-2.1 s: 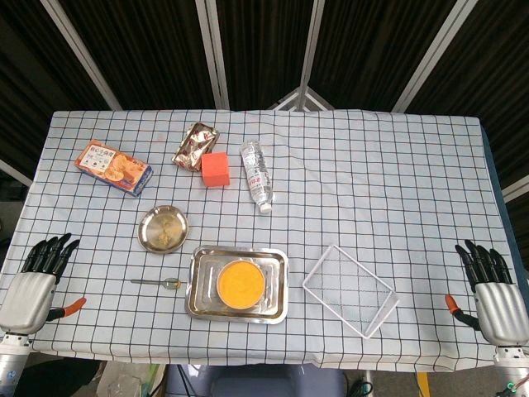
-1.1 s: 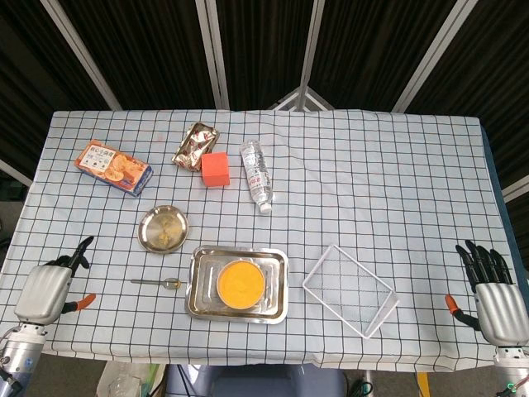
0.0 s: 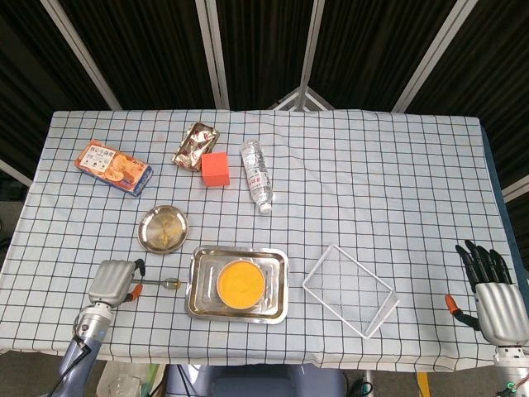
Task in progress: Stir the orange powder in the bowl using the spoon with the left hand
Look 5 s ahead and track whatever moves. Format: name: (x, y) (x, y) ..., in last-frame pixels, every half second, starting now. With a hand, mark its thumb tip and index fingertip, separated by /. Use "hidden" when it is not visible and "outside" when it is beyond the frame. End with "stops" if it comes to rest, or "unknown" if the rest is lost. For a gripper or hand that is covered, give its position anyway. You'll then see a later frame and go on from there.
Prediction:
metal spoon: (160, 283) (160, 283) (160, 283) (160, 281) (163, 278) (174, 267) (218, 273) (229, 278) stops
left robot hand: (141, 285)/(143, 274) (143, 285)/(144, 275) (144, 284)/(145, 277) (146, 282)/(146, 276) (148, 278)/(148, 272) (161, 266)/(163, 260) (203, 269)/(205, 261) (212, 276)/(216, 268) (209, 276)/(213, 262) (206, 275)/(211, 261) (212, 275)/(216, 265)

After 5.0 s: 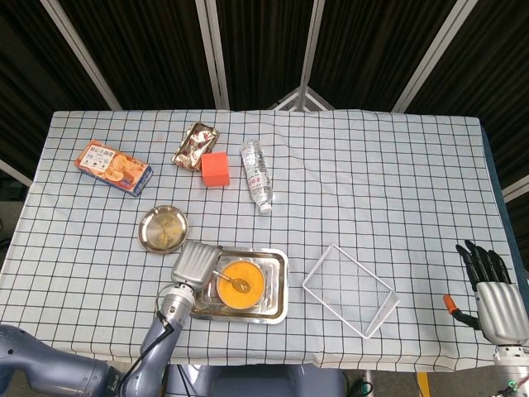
metal spoon: (227, 278) (228, 279) (228, 279) (229, 278) (229, 277) (230, 272) (235, 262) (242, 260) (234, 257) (238, 261) (246, 275)
left robot hand: (212, 275)/(216, 265) (215, 276)/(219, 267) (216, 276)/(220, 268) (217, 276)/(221, 268) (216, 275)/(220, 267) (218, 270)/(224, 262) (227, 258)/(237, 252) (234, 256)/(248, 255) (224, 253)/(240, 252) (226, 256)/(245, 256) (234, 269)/(253, 270)

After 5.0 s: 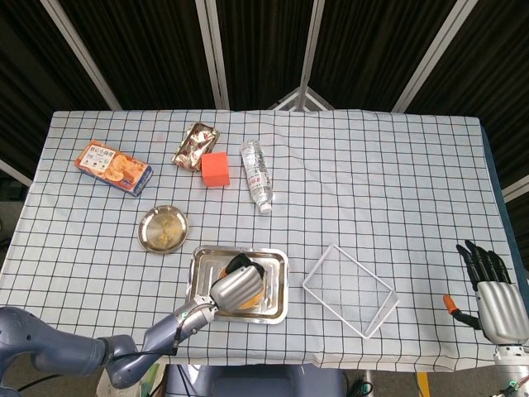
metal spoon: (246, 275) (240, 269) (240, 260) (248, 266) (250, 277) (240, 275) (239, 275) (240, 277) (238, 267) (237, 266) (243, 273)
left robot hand: (234, 269)/(253, 270) (230, 264)/(248, 265) (229, 254)/(246, 254) (235, 259)/(254, 260) (238, 272)/(258, 273) (230, 270)/(247, 271) (229, 270)/(246, 271) (230, 272)/(247, 274) (225, 263)/(244, 263) (227, 260)/(245, 261) (234, 268)/(253, 270)

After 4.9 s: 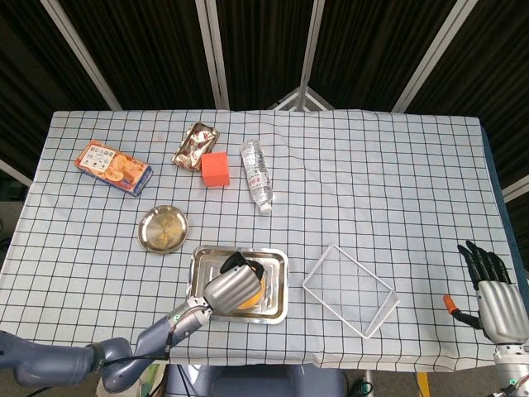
metal spoon: (242, 272) (246, 275) (241, 267) (235, 261) (237, 261) (238, 263) (245, 272) (253, 281) (253, 280) (244, 275) (236, 269)
left robot hand: (233, 266)/(252, 268) (236, 271)/(256, 273) (229, 263)/(248, 263) (224, 255)/(242, 255) (224, 254)/(243, 255) (226, 253)/(243, 257) (234, 262)/(251, 266) (243, 271)/(261, 274) (245, 270)/(263, 274) (233, 265)/(252, 269) (223, 261)/(241, 263)

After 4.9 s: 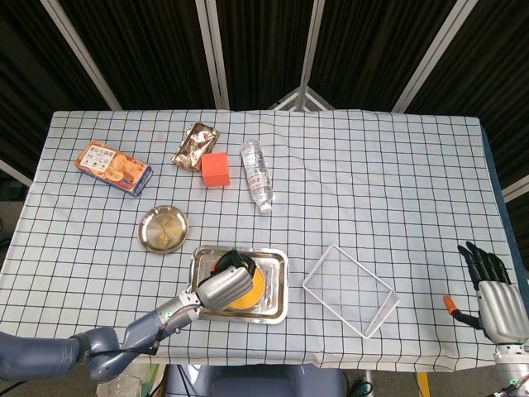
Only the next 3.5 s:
metal spoon: (237, 270) (229, 264) (164, 225) (150, 224) stops
left robot hand: (224, 261)/(243, 264) (217, 258)/(235, 257) (162, 221)/(172, 215) (143, 224)/(148, 214) (141, 227)/(144, 211) (130, 236)/(135, 198) (96, 268)/(93, 219) (76, 288)/(69, 231)

